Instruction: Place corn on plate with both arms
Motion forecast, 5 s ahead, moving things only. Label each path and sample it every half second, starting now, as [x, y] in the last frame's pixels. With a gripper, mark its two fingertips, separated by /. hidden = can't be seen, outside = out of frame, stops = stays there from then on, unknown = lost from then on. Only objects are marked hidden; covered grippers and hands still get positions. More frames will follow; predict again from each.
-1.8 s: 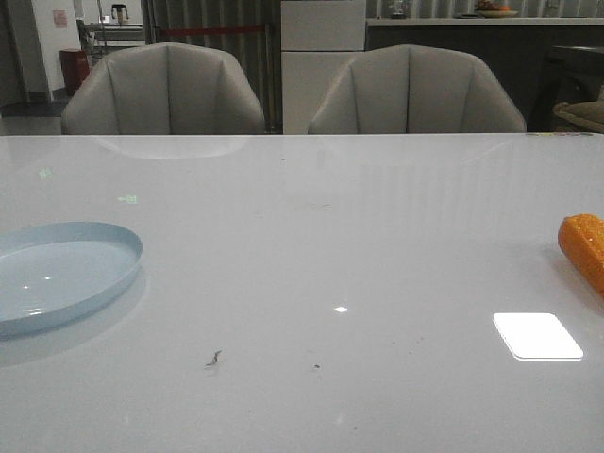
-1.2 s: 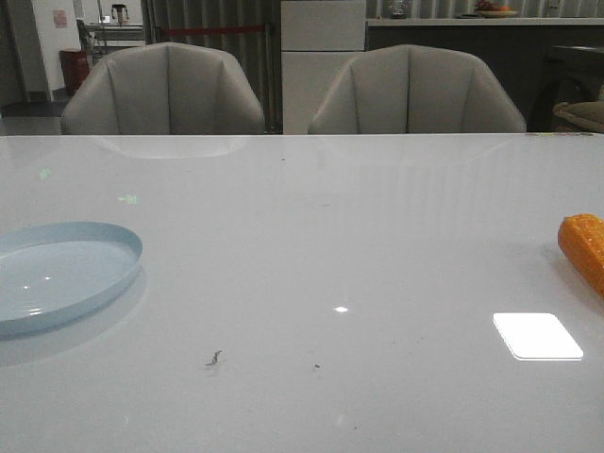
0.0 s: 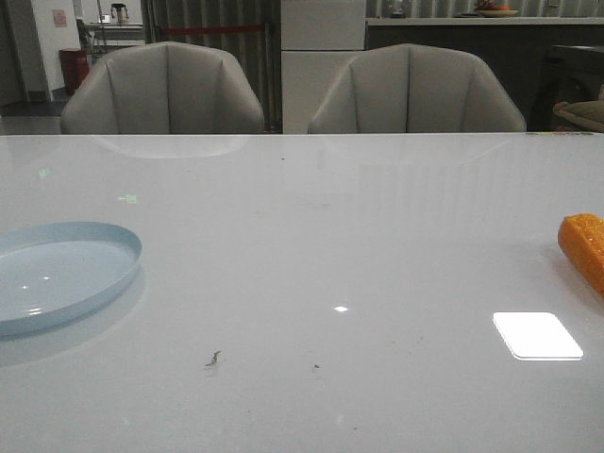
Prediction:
light blue plate: [30, 278] [30, 278] [30, 278] [30, 278] [30, 278] [30, 278] [32, 277] [122, 223] [228, 160] [290, 215] [301, 271]
robot's left gripper: outside outside outside outside outside outside outside outside/[10, 221] [144, 161]/[155, 156] [211, 247]/[222, 243] [218, 243]/[248, 232]

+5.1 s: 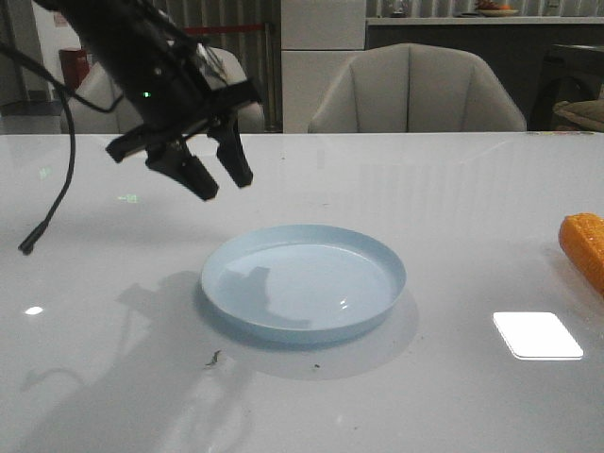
orange corn cob: [598, 256] [598, 256] [598, 256] [598, 256] [598, 256] [599, 252] [569, 206] [418, 158] [326, 223] [314, 262] [314, 262]
robot's left gripper: [221, 207]/[250, 196] [119, 5]/[144, 5] outside outside outside outside outside outside outside outside outside
robot's right gripper: outside outside outside outside [596, 187]/outside [578, 281]/outside [559, 236]/outside [384, 143]/[427, 135] [283, 279]/[331, 259] [274, 214]/[328, 200] outside

